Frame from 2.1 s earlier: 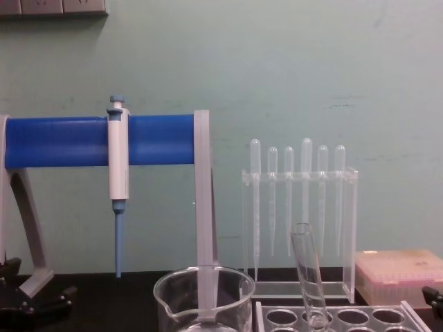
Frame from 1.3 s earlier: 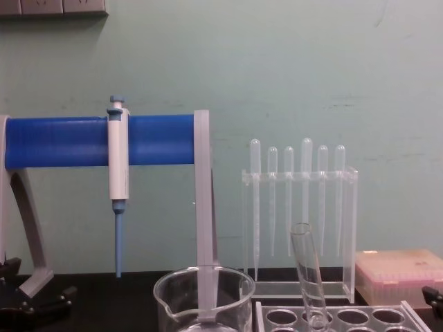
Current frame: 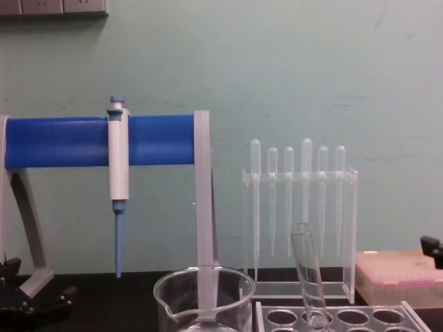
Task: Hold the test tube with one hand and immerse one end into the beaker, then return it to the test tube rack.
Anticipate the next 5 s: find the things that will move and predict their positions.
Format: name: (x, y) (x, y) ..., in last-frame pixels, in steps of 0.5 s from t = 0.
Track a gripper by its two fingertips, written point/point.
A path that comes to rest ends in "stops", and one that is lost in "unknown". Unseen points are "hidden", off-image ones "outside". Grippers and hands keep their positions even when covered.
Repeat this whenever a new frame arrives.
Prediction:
glass test tube: (313, 296) (313, 296) (313, 296) (313, 296) (313, 296) (313, 295) (314, 294) (316, 292) (320, 261) (323, 213) (324, 183)
robot's right gripper: (428, 246)/outside (413, 279)/outside (358, 305)/(381, 250) (313, 293)/(338, 245) (294, 303)/(319, 254) (295, 300)/(318, 258) (303, 286)/(313, 267) (307, 282)/(313, 270) (319, 240)/(325, 231) (321, 169)/(328, 163) (322, 142)/(329, 138)

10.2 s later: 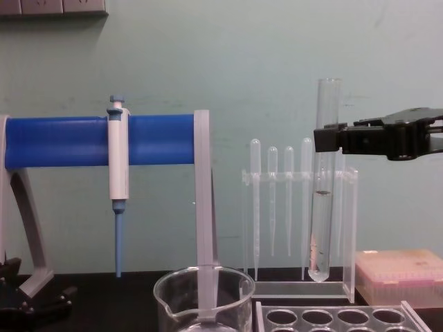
glass test tube: (324, 181) (274, 171) (225, 162) (208, 215) (205, 264) (208, 284) (211, 286) stops
robot's right gripper: (322, 143)/(330, 138) (305, 132)/(313, 128) (222, 112)/(231, 108) (204, 181)/(213, 175) (197, 241)/(207, 233) (203, 258)/(212, 250) (206, 263)/(215, 254) stops

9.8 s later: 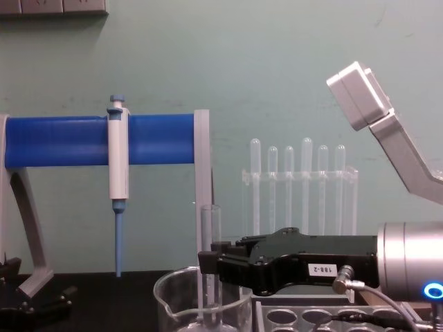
glass test tube: (212, 286) (212, 286) (212, 286) (211, 273) (209, 250) (221, 155) (275, 133) (311, 185) (337, 229) (329, 241) (331, 268)
robot's right gripper: (206, 262)/(215, 254) (206, 262)/(215, 254) (206, 262)/(215, 254) (206, 262)/(216, 254) (204, 220)/(213, 212) (219, 118)/(228, 113) (278, 96)/(286, 91) (340, 158)/(347, 152) (336, 194)/(344, 187) (327, 210)/(336, 203) (327, 242)/(336, 234)

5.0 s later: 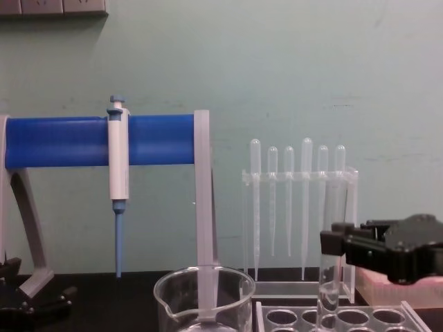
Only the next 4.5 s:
glass test tube: (331, 268) (329, 284) (329, 285) (336, 295) stops
robot's right gripper: (327, 242)/(336, 234) (324, 264)/(333, 256) (324, 266)/(333, 257) (315, 271)/(336, 251) (322, 193)/(358, 172) (383, 168)/(433, 159) (438, 219)/outside (439, 239)/outside (439, 236)/outside (438, 236)/outside

